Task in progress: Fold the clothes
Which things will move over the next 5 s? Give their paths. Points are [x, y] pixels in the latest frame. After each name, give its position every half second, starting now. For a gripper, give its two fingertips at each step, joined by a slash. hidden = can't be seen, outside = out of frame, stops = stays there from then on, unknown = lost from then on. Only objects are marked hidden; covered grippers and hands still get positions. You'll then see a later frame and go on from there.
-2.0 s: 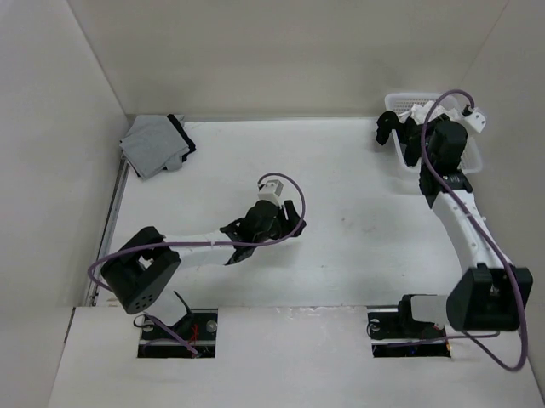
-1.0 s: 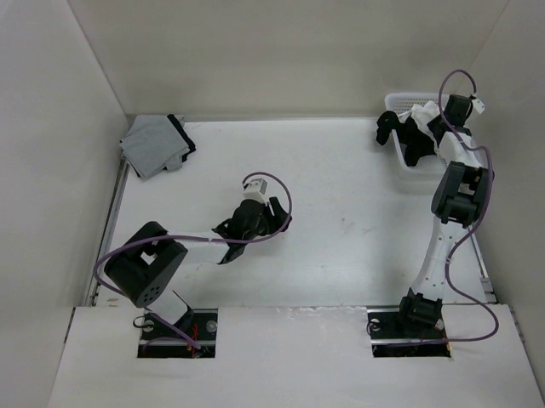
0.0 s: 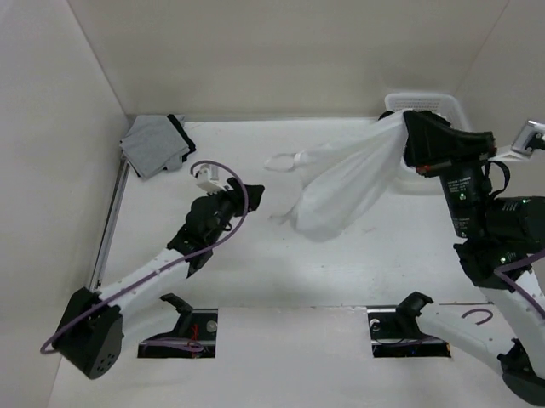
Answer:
white tank top: [342, 181] [301, 244] [298, 222] [298, 221] [298, 221] [296, 222] [289, 225] [274, 246] [267, 235] [266, 209] [267, 201]
robot's left gripper: [248, 189]/[261, 186] [217, 210]/[228, 203] [237, 235]/[246, 234] [239, 243]/[247, 243] [241, 244]/[246, 244] [245, 239]/[247, 239] [241, 227]/[243, 226] [203, 162]/[205, 162] [199, 153]/[201, 153] [226, 137]/[229, 135] [229, 177]/[233, 175]
robot's right gripper: [405, 107]/[405, 107] [298, 176]/[298, 176] [311, 189]/[311, 189] [296, 269]/[301, 269] [288, 299]/[297, 297] [275, 295]/[283, 293] [276, 278]/[276, 278] [352, 204]/[352, 204] [342, 193]/[342, 193] [315, 147]/[315, 147] [321, 154]/[321, 154]

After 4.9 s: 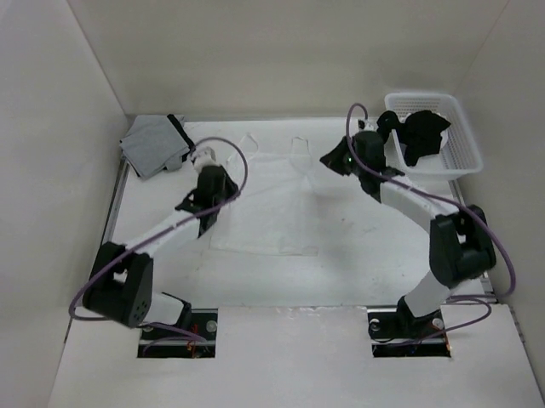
white tank top: [267, 201] [267, 201] [267, 201] [267, 201] [267, 207] [274, 218] [277, 210] [279, 196] stops
robot's left gripper: [231, 187]/[235, 185] [206, 239]/[215, 233] [201, 244]/[209, 237] [209, 242]/[213, 239] [212, 246]/[214, 244] [214, 241]/[216, 240] [216, 202]/[217, 201] [226, 149]/[229, 147] [216, 205]/[224, 198] [230, 209]/[236, 202] [231, 210]/[235, 206]
robot's right gripper: [320, 160]/[320, 160] [318, 236]/[324, 238] [320, 249]/[327, 251] [314, 249]/[316, 250] [316, 250]/[316, 250] [326, 263]/[326, 263] [334, 219]/[334, 219] [332, 155]/[332, 155] [328, 207]/[328, 207] [326, 223]/[331, 226] [326, 217]/[328, 219]

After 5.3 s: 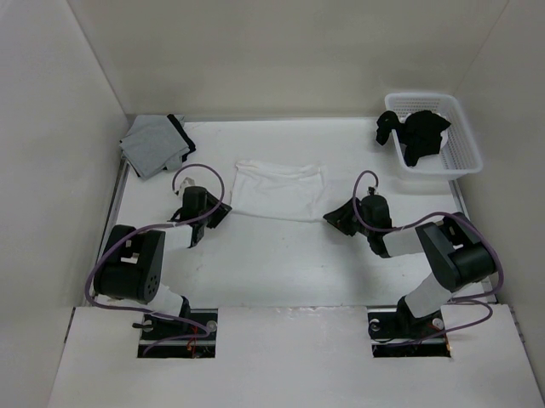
white tank top: [279, 191] [279, 191] [279, 194] [277, 203] [275, 212] [272, 222] [271, 231] [272, 234] stops
robot's left gripper: [225, 213]/[230, 208] [229, 211]/[233, 207] [230, 205]/[231, 204] [209, 194]/[210, 193] [218, 199]/[219, 198] [225, 180]/[226, 179] [217, 210]/[218, 209] [212, 233]/[215, 230] [235, 227]/[239, 224] [230, 222]/[234, 218] [236, 224]/[240, 221]
robot's right gripper: [325, 216]/[328, 219] [326, 219]/[326, 219] [329, 216]/[329, 216] [347, 219]/[347, 219] [334, 208]/[334, 208] [329, 184]/[329, 184] [327, 222]/[327, 222] [326, 251]/[329, 252] [319, 242]/[328, 245] [326, 243]/[326, 243] [334, 214]/[334, 214]

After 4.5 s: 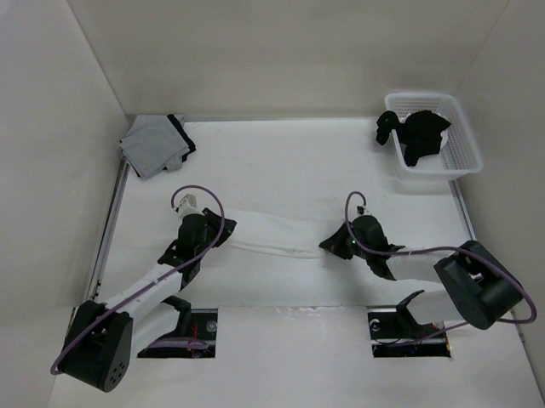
white tank top: [272, 234] [276, 233] [280, 233] [283, 233] stops
robot's left gripper: [230, 224]/[234, 221] [235, 224]/[239, 221] [235, 220]/[238, 217] [228, 222]/[232, 219] [263, 236]/[267, 234] [263, 239]/[267, 237] [263, 239]/[267, 237] [262, 226]/[264, 225] [259, 220]/[261, 218] [247, 213]/[250, 211] [234, 218]/[243, 214]
robot's right gripper: [321, 244]/[321, 244] [341, 219]/[341, 219] [285, 224]/[285, 224] [267, 232]/[270, 231] [269, 229]/[269, 229] [267, 222]/[267, 222] [263, 212]/[263, 212] [277, 203]/[277, 203] [298, 235]/[298, 235] [303, 230]/[304, 231] [339, 191]/[348, 194]

